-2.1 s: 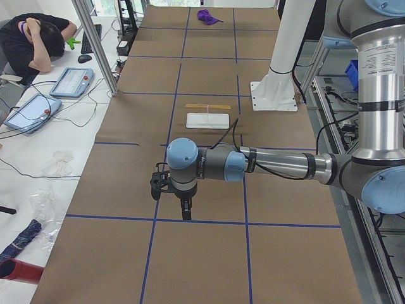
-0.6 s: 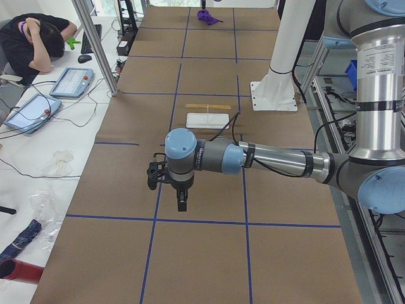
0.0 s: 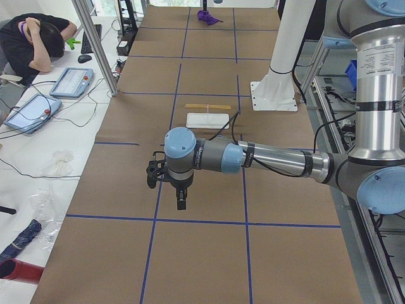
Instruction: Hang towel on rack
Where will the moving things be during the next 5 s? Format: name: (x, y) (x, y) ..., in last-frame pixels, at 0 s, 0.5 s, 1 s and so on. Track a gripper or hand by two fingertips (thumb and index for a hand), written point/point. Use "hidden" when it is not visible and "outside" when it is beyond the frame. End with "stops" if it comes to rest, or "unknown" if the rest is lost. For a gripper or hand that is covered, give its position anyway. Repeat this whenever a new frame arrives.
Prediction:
purple towel: (208, 17) (208, 17) (208, 17) (207, 17) (206, 17) (205, 18) (195, 15) (185, 13) (179, 25) (173, 37) (178, 43)
robot's left gripper: (182, 206)/(182, 184) (181, 205)/(182, 183) (181, 204)/(182, 182) (180, 204)/(181, 182) (180, 204)/(181, 181) (180, 203)/(181, 181) (180, 201)/(181, 179) (163, 184)/(168, 163) (149, 143)/(153, 125) (159, 112)/(156, 94) (179, 85)/(171, 70)
robot's right gripper: (206, 19)/(206, 15) (208, 23)/(208, 18) (210, 24)/(209, 20) (209, 24)/(209, 20) (207, 23)/(207, 23) (203, 20)/(203, 20) (198, 12)/(198, 12) (185, 2)/(185, 2) (171, 12)/(171, 12) (172, 26)/(172, 26) (180, 34)/(180, 35)

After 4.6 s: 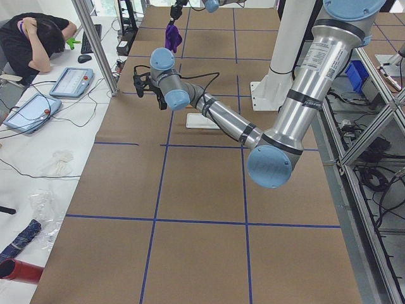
purple towel: (173, 38) (179, 44) (185, 50) (189, 52) (191, 51) (193, 49) (194, 49) (195, 50) (195, 51) (196, 52) (192, 66)
hand on the left: (34, 25)/(36, 20) (38, 24)/(41, 20) (43, 23)/(47, 20) (43, 22)/(46, 19) (40, 22)/(40, 18) (36, 22)/(34, 17) stops
robot's left gripper: (161, 108)/(157, 91) (181, 83)/(172, 68) (193, 68)/(183, 55) (195, 64)/(185, 51) (194, 65)/(184, 52) (190, 64)/(179, 51) (190, 62)/(178, 49) (192, 62)/(181, 49) (194, 62)/(184, 50) (190, 56)/(189, 53) (189, 52)/(188, 52)
robot's right gripper: (172, 27)/(172, 27) (181, 35)/(181, 35) (187, 38)/(187, 38) (189, 36)/(189, 36) (192, 31)/(192, 31) (192, 31)/(193, 31) (194, 32)/(194, 33) (196, 34)/(196, 35) (196, 34)/(196, 34) stops

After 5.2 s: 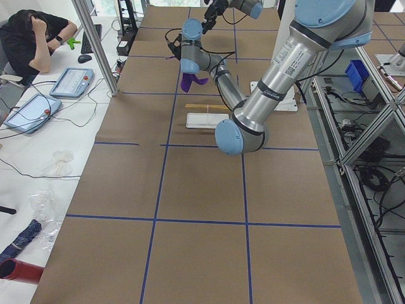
purple towel: (190, 73) (197, 71) (205, 69) (212, 68) (215, 79) (213, 91) (207, 103) (205, 107) (204, 111) (203, 115) (203, 115)
robot's left gripper: (188, 49)/(188, 48) (190, 43)/(190, 43) (198, 44)/(197, 43) (205, 51)/(205, 50) (211, 63)/(210, 63) (208, 75)/(208, 75) (201, 96)/(200, 96) (199, 108)/(199, 108) (198, 113)/(198, 112) (196, 119)/(195, 109) (181, 127)/(185, 115)
robot's right gripper: (201, 28)/(202, 34) (210, 29)/(210, 33) (205, 32)/(206, 29) (204, 23)/(205, 18) (207, 19)/(207, 12) (208, 20)/(207, 12) (208, 19)/(208, 12) (206, 15)/(207, 9) (203, 14)/(205, 8) (205, 8)/(205, 2) (209, 3)/outside

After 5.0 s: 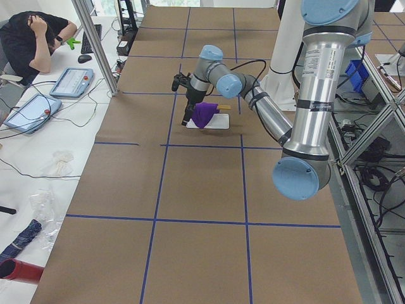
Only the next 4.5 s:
hand on the left: (35, 21)/(32, 16) (35, 21)/(33, 16) (35, 21)/(33, 16) (35, 21)/(33, 16) (34, 21)/(32, 16) (30, 20)/(31, 17) (26, 19)/(31, 18) (38, 26)/(43, 24) (58, 36)/(63, 33) (78, 46)/(82, 42)
robot's left gripper: (183, 126)/(187, 114) (160, 159)/(168, 145) (164, 203)/(172, 183) (169, 215)/(175, 193) (172, 222)/(176, 199) stops
robot's right gripper: (209, 3)/outside (210, 3)/outside (209, 2)/outside (209, 3)/outside (209, 4)/(208, 0) (208, 4)/(209, 0) (207, 5)/(207, 0) (206, 7)/(206, 2) (207, 10)/(207, 5) (208, 10)/(208, 6)

